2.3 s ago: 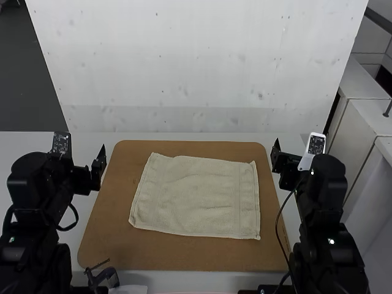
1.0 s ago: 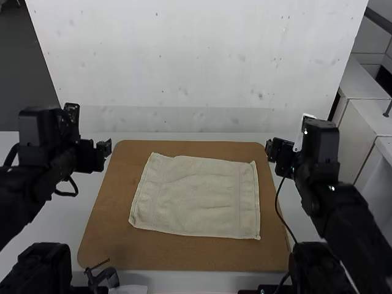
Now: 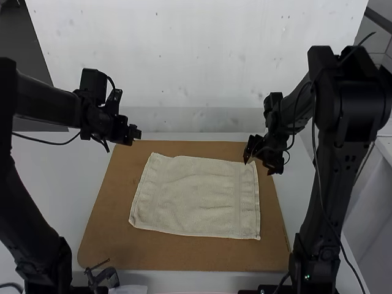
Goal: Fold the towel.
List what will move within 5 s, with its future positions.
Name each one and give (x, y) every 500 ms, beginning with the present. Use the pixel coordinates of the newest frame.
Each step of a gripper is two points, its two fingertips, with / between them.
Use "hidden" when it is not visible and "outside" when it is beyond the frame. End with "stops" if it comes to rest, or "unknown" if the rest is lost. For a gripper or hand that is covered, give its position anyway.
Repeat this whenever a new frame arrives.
beige towel: (198, 196) (198, 196) (198, 196) (198, 196) (198, 196) (198, 193) (200, 173) (200, 173) (199, 183) (199, 190) (200, 196)
left gripper: (140, 137)/(108, 152) (143, 145)/(113, 155) (153, 153)/(129, 154) (157, 160)/(144, 156) (151, 159)/(149, 158) (150, 153)/(148, 152) (147, 133)/(144, 132) (143, 145)/(141, 143) (139, 163)/(137, 161) (136, 177)/(134, 175) (138, 191)/(136, 190)
right gripper: (246, 164)/(268, 175) (250, 171)/(260, 173) (252, 171)/(255, 171) (252, 171)/(255, 171) (252, 171)/(255, 171) (252, 163)/(255, 163) (251, 138)/(255, 138) (256, 148)/(259, 149) (260, 169)/(263, 170) (261, 183)/(264, 184) (261, 193)/(264, 193)

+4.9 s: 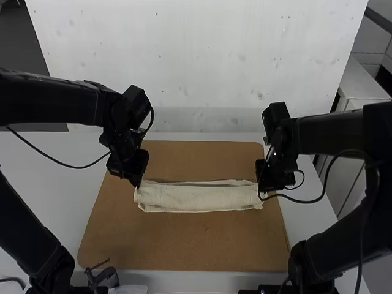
beige towel: (200, 195) (199, 196) (199, 196) (200, 196) (200, 196) (204, 195) (209, 194) (231, 191) (240, 188) (232, 187) (222, 187)
left gripper: (138, 189)/(136, 187) (139, 197)/(136, 196) (141, 194)/(133, 192) (147, 187)/(119, 182) (141, 168)/(112, 165) (139, 170)/(110, 167) (137, 172)/(109, 169) (135, 169)/(107, 167) (133, 166)/(104, 164) (129, 164)/(101, 163) (127, 166)/(99, 165)
right gripper: (262, 193)/(265, 193) (257, 191)/(260, 191) (256, 183)/(261, 183) (257, 186)/(273, 187) (252, 187)/(276, 194) (258, 189)/(274, 194) (265, 192)/(272, 194) (287, 187)/(291, 189) (275, 180)/(280, 181) (237, 175)/(241, 174) (208, 178)/(212, 176)

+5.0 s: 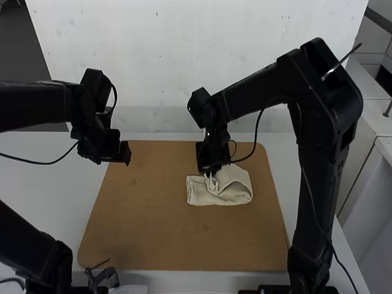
beige towel: (222, 187) (219, 189) (219, 189) (218, 189) (216, 190) stops
left gripper: (127, 166)/(99, 165) (127, 168)/(99, 167) (128, 167)/(100, 167) (128, 168)/(100, 169) (126, 170)/(98, 170) (124, 170)/(96, 171) (123, 161)/(93, 167) (120, 154)/(89, 167) (117, 146)/(85, 168) (114, 133)/(76, 166) (97, 114)/(55, 148)
right gripper: (208, 178)/(212, 176) (195, 186)/(206, 184) (199, 176)/(209, 176) (201, 186)/(205, 187) (194, 194)/(199, 194) (186, 195)/(192, 194) (205, 146)/(232, 148) (242, 142)/(270, 157) (274, 137)/(304, 164) (285, 131)/(319, 160) (284, 130)/(321, 156)

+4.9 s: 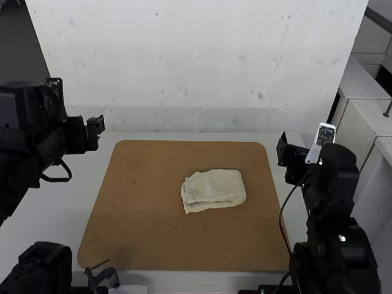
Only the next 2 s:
left gripper: (102, 116)/(61, 151) (83, 114)/(40, 144) (78, 122)/(34, 146) (100, 144)/(60, 164) (105, 145)/(64, 164)
right gripper: (284, 131)/(320, 157) (283, 128)/(320, 156) (282, 129)/(319, 158) (280, 135)/(317, 161) (278, 138)/(315, 163)

